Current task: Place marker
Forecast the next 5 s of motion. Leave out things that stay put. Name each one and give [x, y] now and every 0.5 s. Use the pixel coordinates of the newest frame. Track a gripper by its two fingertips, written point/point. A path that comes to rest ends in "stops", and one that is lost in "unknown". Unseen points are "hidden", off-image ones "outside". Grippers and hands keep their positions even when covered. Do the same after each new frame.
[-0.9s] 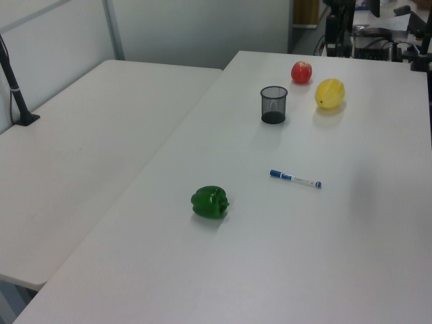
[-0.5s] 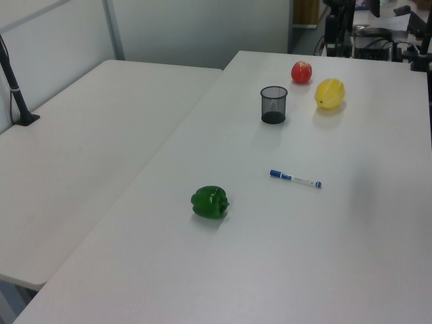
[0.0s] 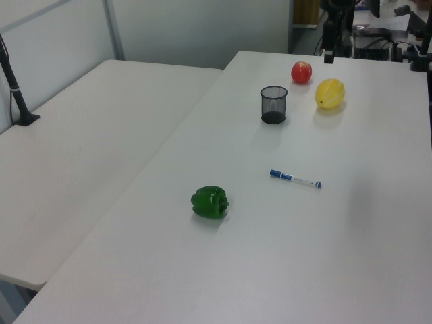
blue and white marker: [296, 179] [296, 179] [296, 179] [296, 179] [296, 179] [296, 179] [296, 179] [296, 179] [295, 178] [294, 171] [302, 126]
gripper: [336, 47]/[329, 62] [330, 57]/[322, 71] [314, 90]/[306, 105] [304, 123]/[296, 139] [300, 146]/[292, 164] [294, 159]/[284, 177] [292, 170]/[284, 184] [288, 176]/[285, 181] [287, 176]/[285, 180] [286, 170]/[284, 174] [294, 124]/[292, 127]

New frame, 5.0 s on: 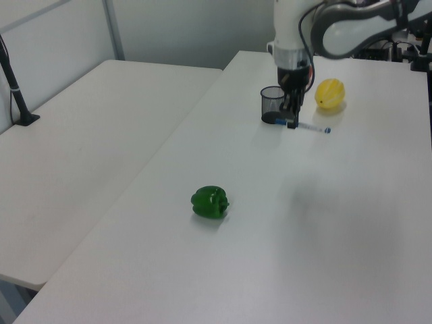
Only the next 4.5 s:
blue and white marker: [302, 126] [308, 101] [312, 77] [298, 61] [274, 57] [266, 72] [264, 82] [268, 94] [270, 101] [270, 101]
gripper: [294, 124]/[292, 128] [299, 100]/[297, 103] [311, 74]/[309, 76] [290, 56]/[287, 58] [266, 49]/[264, 52] [259, 65]/[257, 68] [259, 77]/[257, 79] [264, 75]/[255, 84] [265, 72]/[253, 84] [257, 68]/[247, 81]

